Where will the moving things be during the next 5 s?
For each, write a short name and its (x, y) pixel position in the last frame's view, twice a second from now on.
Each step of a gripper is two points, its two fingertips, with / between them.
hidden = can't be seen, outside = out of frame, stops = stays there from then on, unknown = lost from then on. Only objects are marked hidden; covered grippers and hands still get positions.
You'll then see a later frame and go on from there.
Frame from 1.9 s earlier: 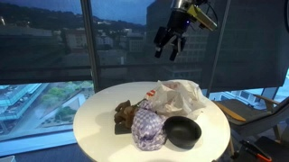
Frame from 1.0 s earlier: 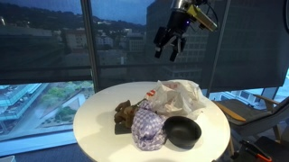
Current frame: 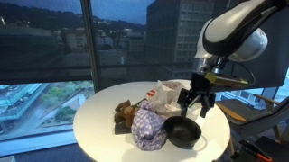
black bowl: (182, 132) (182, 132) (182, 132) (182, 132) (182, 131) (179, 131) (174, 124) (183, 105) (192, 86) (195, 86) (193, 100)
gripper: (201, 116)/(184, 117) (204, 116)/(185, 113) (207, 128)/(189, 123) (205, 135)/(190, 130) (197, 137)/(192, 136) (192, 139)/(192, 138) (187, 130)/(186, 130) (187, 106)/(187, 106) (201, 90)/(200, 89) (207, 96)/(206, 95) (206, 110)/(206, 110)

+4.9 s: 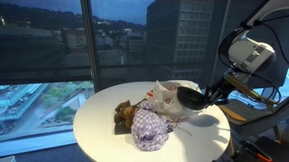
black bowl: (192, 98) (196, 107) (187, 104) (179, 102) (176, 101) (177, 102) (177, 102) (177, 102) hidden hidden hidden
gripper: (205, 108)/(205, 107) (210, 115)/(209, 115) (201, 112)/(201, 111) (191, 108)/(190, 107) (185, 110)/(181, 109) (197, 109)/(184, 107) (201, 100)/(186, 97) (184, 107)/(169, 104) (171, 120)/(156, 121) (154, 120)/(139, 120) (150, 133)/(137, 134)

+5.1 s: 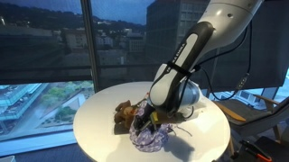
purple checkered cloth: (149, 129) (148, 125) (148, 119) (148, 92) (159, 67) (197, 59) (196, 74) (194, 91) (191, 103) (191, 106) (188, 105)
gripper: (150, 133)/(137, 135) (149, 132)/(145, 132) (146, 101)/(145, 101) (151, 72)/(150, 71) (164, 49)/(163, 48) (198, 39)/(196, 38) (206, 54)/(204, 53) (195, 74)/(193, 73) (191, 89)/(190, 89) (186, 93)/(184, 92) (177, 94)/(176, 93)

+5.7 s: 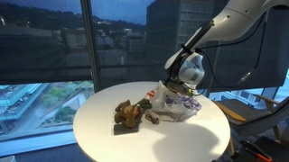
purple checkered cloth: (184, 103) (186, 103) (188, 106) (192, 111) (195, 117) (194, 115) stops
white plastic bag with red print: (174, 102) (174, 101) (177, 99) (180, 102) (181, 109) (182, 109) (183, 110) stops
gripper: (162, 99)/(158, 97) (174, 98)/(162, 96) (187, 98)/(172, 98) (194, 106)/(178, 109) (207, 120)/(191, 123) (213, 107)/(198, 113) (201, 92)/(184, 95) (180, 76)/(164, 77) (161, 84)/(147, 85) (148, 98)/(134, 100) (139, 108)/(126, 112)

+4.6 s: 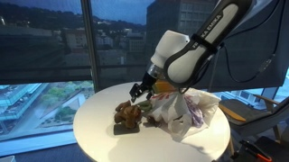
brown plush animal: (128, 114) (128, 115) (125, 116) (125, 115) (125, 113) (138, 91) (151, 78) (163, 72) (181, 66) (208, 75) (214, 105)
black rectangular case: (126, 129) (126, 129) (125, 129) (123, 129) (120, 130) stops
orange plush with green leaves: (138, 110) (138, 110) hidden hidden (135, 115) (134, 115) stops
gripper: (147, 99)/(133, 102) (136, 111)/(123, 114) (131, 116)/(118, 121) (126, 118)/(118, 123) (128, 114)/(126, 115) (143, 92)/(141, 93) (155, 71)/(153, 71) (168, 68)/(166, 68) (187, 61)/(184, 60) (220, 65)/(216, 65) (227, 98)/(223, 98)

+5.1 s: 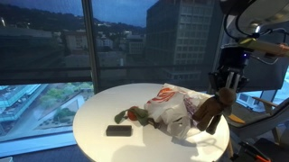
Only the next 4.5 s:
brown plush animal: (214, 110) (199, 118) (196, 114) (190, 112) hidden hidden hidden hidden hidden hidden
white plastic bag with red print: (182, 112) (181, 111) (182, 110) (179, 107) (175, 105) (173, 103) (173, 102) stops
gripper: (226, 102)/(222, 102) (207, 114)/(204, 114) (199, 113)/(197, 113) (196, 102)/(193, 102) (182, 102)/(180, 102) (177, 98)/(174, 98) (185, 97)/(174, 98) (198, 87)/(183, 90) (194, 76)/(178, 76) (191, 76)/(175, 75)

